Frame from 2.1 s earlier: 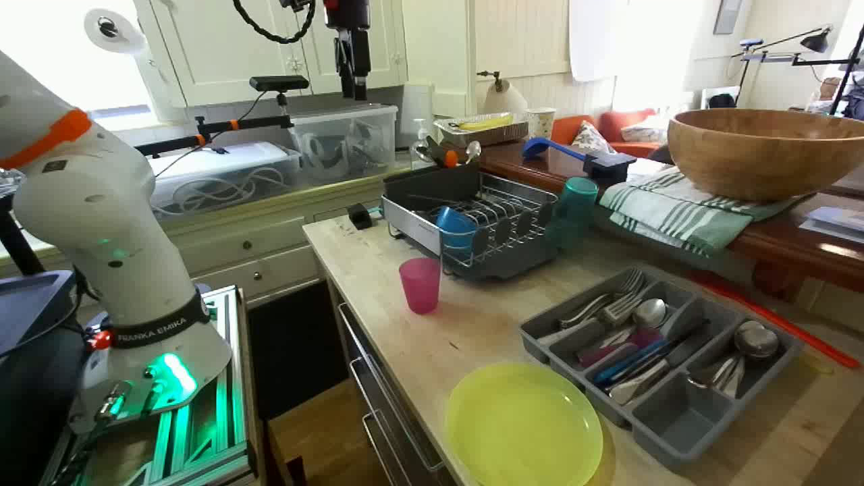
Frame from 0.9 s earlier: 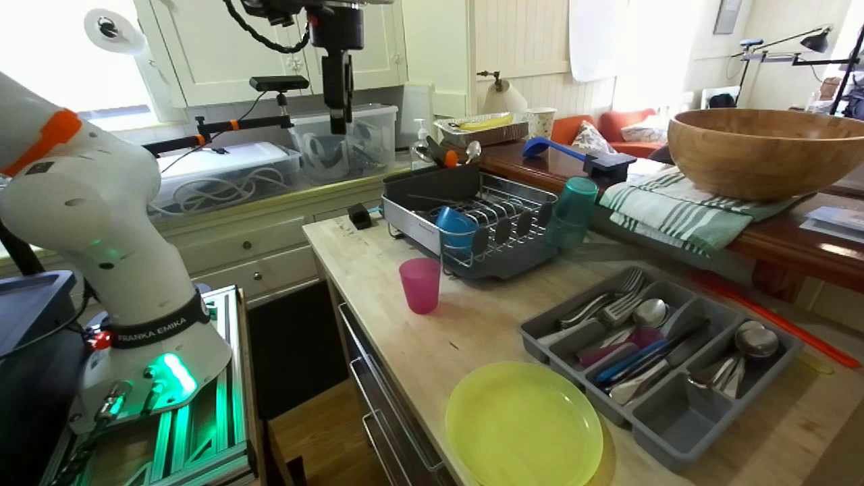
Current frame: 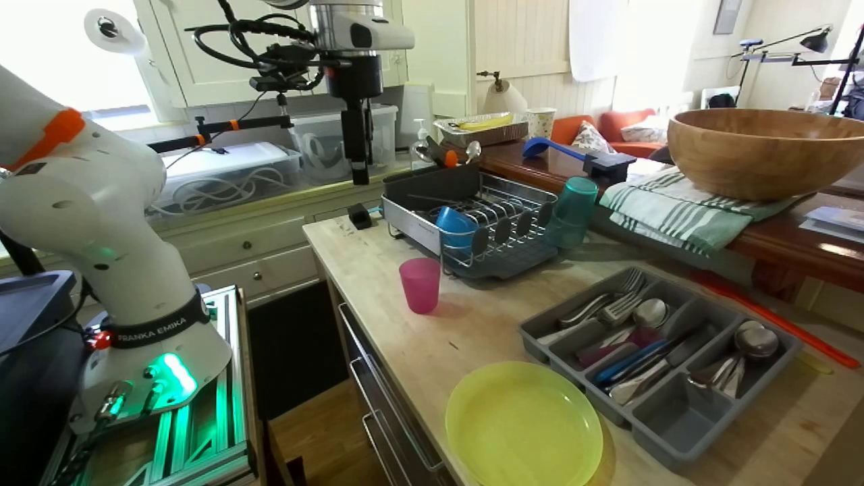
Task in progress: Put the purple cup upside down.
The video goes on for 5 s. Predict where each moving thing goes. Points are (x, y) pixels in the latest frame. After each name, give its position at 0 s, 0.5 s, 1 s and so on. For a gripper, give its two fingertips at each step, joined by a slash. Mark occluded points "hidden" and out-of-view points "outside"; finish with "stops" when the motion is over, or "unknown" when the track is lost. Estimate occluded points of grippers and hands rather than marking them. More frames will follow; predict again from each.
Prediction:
purple plastic cup: (420, 285) (420, 285) (420, 285) (420, 285) (420, 285) (420, 285) (423, 287) (428, 290) (433, 294) (431, 299) (436, 310)
gripper: (363, 185)/(366, 167) (370, 208)/(374, 187) (420, 239)/(422, 213) (428, 249)/(428, 223) (420, 268)/(419, 240) (429, 291)/(424, 261) (431, 298)/(421, 267) (434, 304)/(427, 287) (441, 304)/(440, 302) (445, 307)/(443, 306) (451, 308)/(449, 308)

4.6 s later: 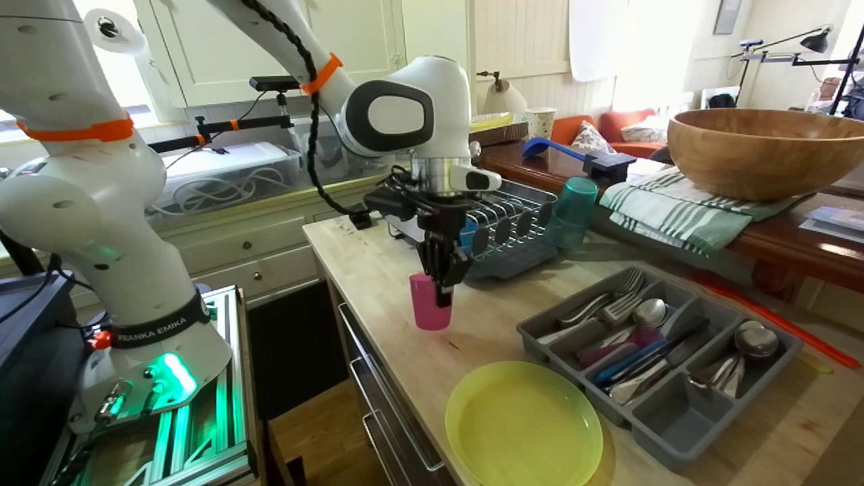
purple plastic cup: (431, 300) (438, 313) (448, 317) (449, 314) (449, 312) (450, 312) (449, 313) (449, 314) (454, 312) (465, 309) (482, 307)
gripper: (445, 306)/(443, 305) (453, 311)/(451, 311) (465, 318)/(459, 317) (480, 311)/(456, 312) (487, 299)/(458, 301) (486, 297)/(458, 300) (483, 296)/(455, 299) (479, 301)/(452, 299) (484, 294)/(462, 285) (474, 286)/(459, 272) (461, 277)/(456, 258)

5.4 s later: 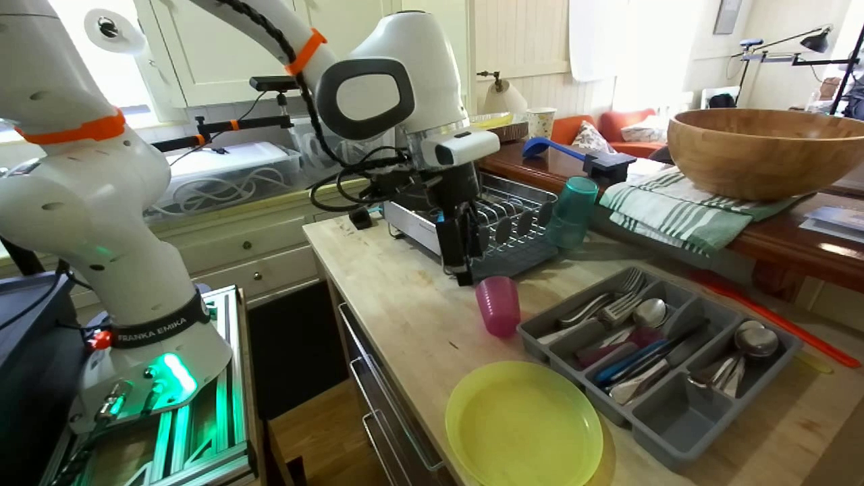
purple plastic cup: (498, 306) (508, 306) (508, 306) (508, 306) (508, 306) (510, 307) (514, 309) (516, 309) (503, 304) (500, 296) (506, 285)
gripper: (468, 284)/(475, 258) (489, 288)/(511, 256) (503, 291)/(538, 259) (497, 291)/(538, 264) (483, 299)/(525, 277) (490, 309)/(533, 288) (494, 320)/(536, 299) (501, 322)/(529, 306) (496, 320)/(517, 303) (503, 312)/(513, 296) (516, 297)/(520, 282)

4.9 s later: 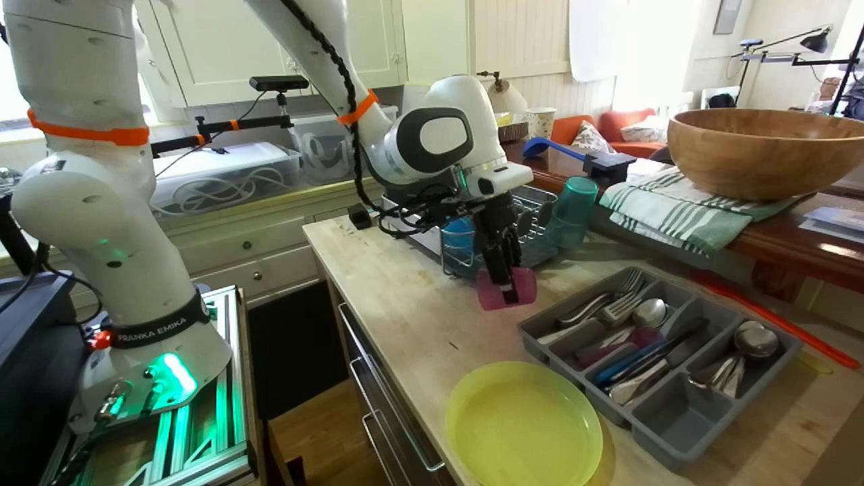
purple plastic cup: (506, 288) (504, 279) (499, 271) (497, 269) (499, 266) (503, 262) (507, 258) (507, 265) (502, 278) (503, 288) (509, 293)
gripper: (514, 301)/(519, 285) (515, 290)/(516, 274) (513, 276)/(509, 262) (511, 274)/(507, 261) (511, 274)/(507, 261) (518, 276)/(514, 267) (522, 260)/(517, 253) (524, 258)/(519, 249) (518, 275)/(513, 263) (517, 290)/(514, 279) (522, 292)/(521, 280)

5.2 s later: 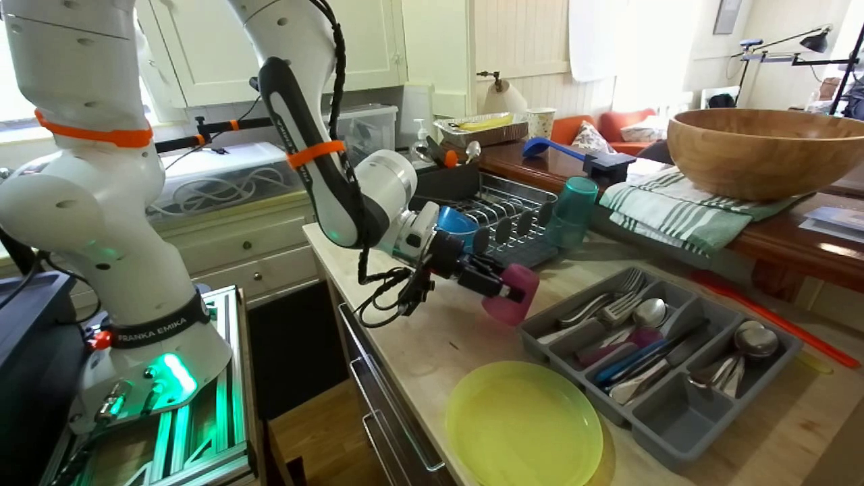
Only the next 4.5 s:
gripper: (524, 294)/(523, 282) (523, 301)/(523, 288) (519, 300)/(520, 282) (516, 297)/(517, 279) (504, 283)/(505, 267) (495, 267)/(494, 250) (486, 260)/(485, 241) (484, 248)/(490, 222) (477, 239)/(497, 204) (473, 229)/(494, 193)

